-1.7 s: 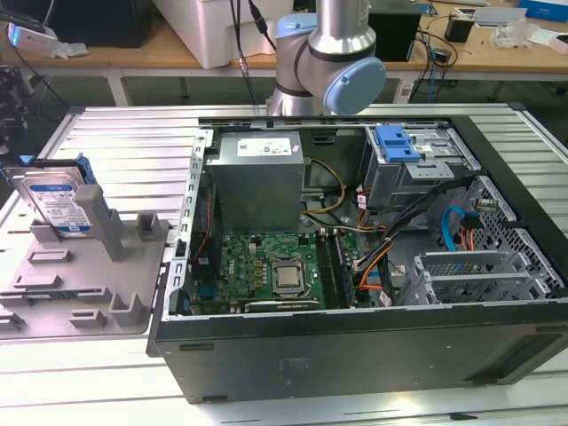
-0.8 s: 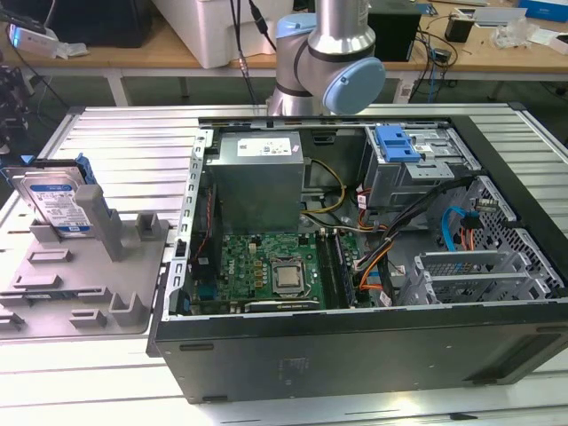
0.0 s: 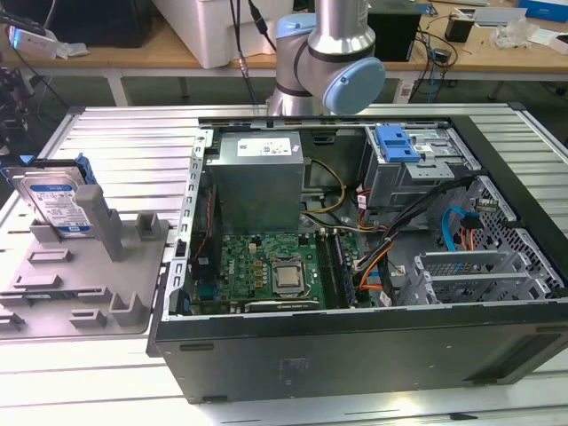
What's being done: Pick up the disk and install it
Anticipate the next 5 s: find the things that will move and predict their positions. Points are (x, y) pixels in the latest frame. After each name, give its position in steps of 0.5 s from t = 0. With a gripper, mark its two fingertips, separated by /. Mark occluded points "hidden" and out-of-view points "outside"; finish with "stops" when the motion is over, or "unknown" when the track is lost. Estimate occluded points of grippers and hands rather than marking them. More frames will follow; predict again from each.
gripper: (26, 157)/(16, 172) (26, 159)/(16, 174) (26, 161)/(15, 176) (26, 162)/(16, 178) (28, 163)/(18, 179) (30, 166)/(20, 182) (31, 168)/(21, 184) (32, 170)/(23, 186) (33, 171)/(24, 187) stops

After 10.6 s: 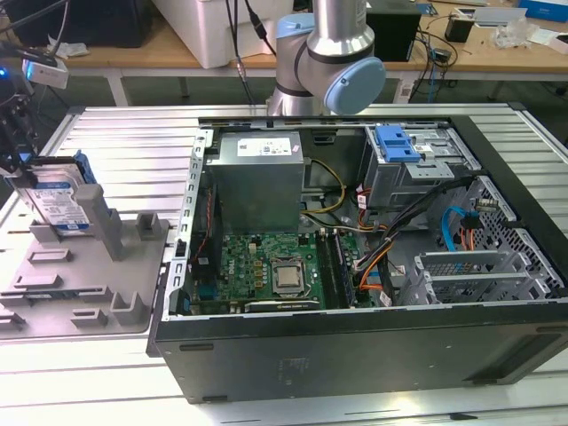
hard disk in blue caddy: (59, 196) (58, 194) (57, 192) (55, 189) (53, 185) (51, 182) (48, 179) (46, 175) (43, 171) (39, 166) (35, 160)
gripper: (36, 179)/(28, 192) (34, 176)/(26, 189) (32, 174)/(24, 186) (29, 170)/(21, 183) (26, 166)/(18, 179) (23, 162)/(15, 175) (21, 159)/(12, 172) (18, 155)/(9, 168) (14, 150)/(4, 162) (8, 143)/outside (3, 137)/outside

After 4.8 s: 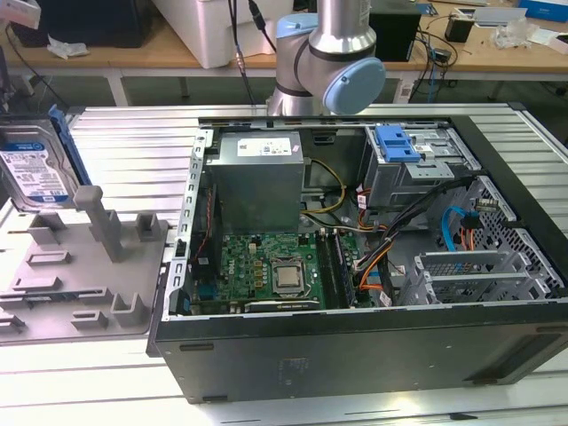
hard disk in blue caddy: (37, 162) (32, 155) (27, 148) (21, 137) (14, 127) (8, 116) (3, 107) (1, 103) (1, 103) (3, 102) (10, 101)
gripper: (5, 140)/outside outside outside outside outside outside outside outside outside outside outside

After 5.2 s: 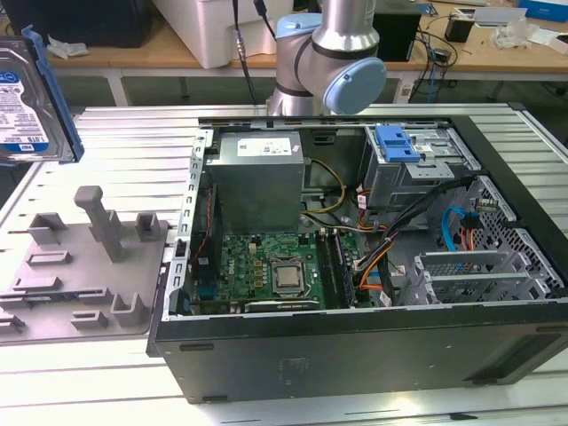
hard disk in blue caddy: (12, 100) (24, 100) (33, 99) (44, 98) (56, 97) (69, 96) (82, 94) (95, 92) (109, 90) (122, 88) (131, 90)
gripper: outside outside outside (11, 71)/outside (24, 69)/(13, 79) (37, 67)/(26, 77) (50, 65)/(40, 75) (67, 63)/(58, 72) (82, 60)/(74, 70) (96, 58)/(88, 67) (107, 58)/(100, 67)

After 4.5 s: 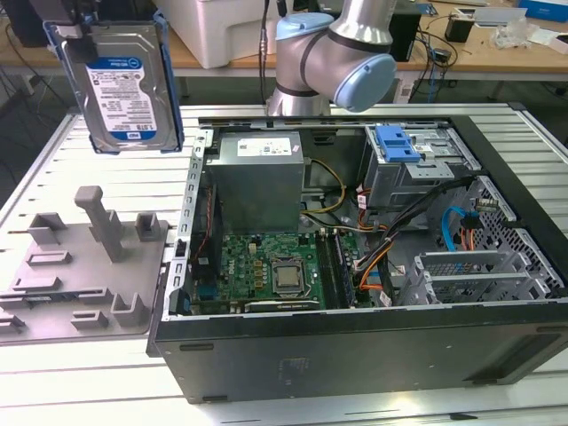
hard disk in blue caddy: (122, 88) (131, 90) (139, 91) (147, 93) (155, 95) (164, 99) (175, 103) (189, 107) (213, 113) (239, 118) (265, 123)
gripper: (96, 58)/(88, 67) (107, 58)/(100, 67) (121, 58)/(114, 68) (127, 60)/(121, 69) (130, 63)/(124, 74) (136, 68)/(130, 79) (147, 72)/(142, 83) (164, 76)/(159, 87) (187, 80)/(184, 93) (211, 85)/(210, 97) (240, 89)/(240, 102)

